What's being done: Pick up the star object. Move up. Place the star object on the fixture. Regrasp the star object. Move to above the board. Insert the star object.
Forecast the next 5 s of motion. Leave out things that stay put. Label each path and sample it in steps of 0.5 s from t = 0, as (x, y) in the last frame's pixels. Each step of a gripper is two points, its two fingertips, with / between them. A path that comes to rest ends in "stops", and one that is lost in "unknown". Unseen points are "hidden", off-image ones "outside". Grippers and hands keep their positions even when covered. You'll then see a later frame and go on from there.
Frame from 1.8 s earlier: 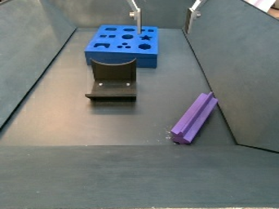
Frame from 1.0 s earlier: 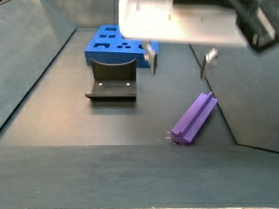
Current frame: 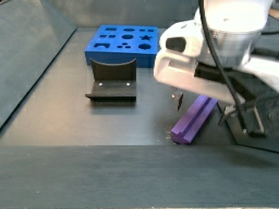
purple star-shaped peg: (194, 118) (197, 118) (199, 119) (200, 118) (201, 113) (205, 101) (210, 87) (216, 69) (224, 47) (184, 31) (160, 25)
gripper: (180, 109)/(217, 121) (181, 120)/(217, 134) (189, 123)/(205, 129) (189, 122)/(205, 128) (188, 118)/(205, 124) (193, 106)/(211, 112) (196, 93)/(214, 100) (201, 76)/(222, 83) (207, 53)/(231, 60) (172, 39)/(191, 42) (148, 30)/(166, 32)

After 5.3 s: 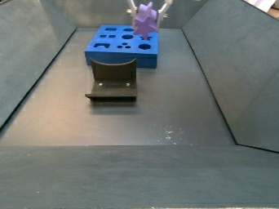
purple star-shaped peg: (146, 21) (130, 16) (115, 13) (112, 24) (112, 38) (112, 52) (111, 65) stops
gripper: (137, 28)/(154, 30) (122, 22)/(138, 25) (108, 20)/(125, 22) (103, 18)/(120, 19) (104, 28)/(121, 28) (105, 56)/(120, 55) (100, 72)/(125, 71) (93, 57)/(126, 56) (89, 34)/(125, 33) (87, 0)/outside outside

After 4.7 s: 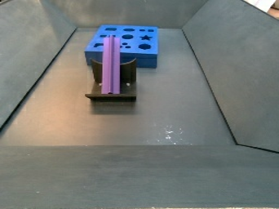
purple star-shaped peg: (111, 65) (111, 65) (111, 65) (111, 65) (111, 65) (111, 65) (111, 65) (111, 65) (111, 65) (110, 60) (105, 37)
gripper: outside outside outside outside outside outside outside (95, 25)/(129, 23) (97, 47)/(129, 46) (104, 46)/(118, 46) (98, 24)/(114, 24)

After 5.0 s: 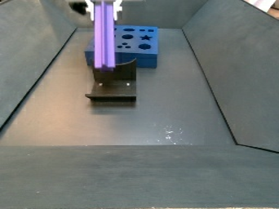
purple star-shaped peg: (105, 37) (99, 12) hidden hidden hidden hidden (152, 0) (150, 1) (147, 11) (144, 20) (144, 22)
gripper: (98, 24)/(114, 24) outside outside outside outside outside outside outside outside outside/(148, 1) outside/(151, 1)

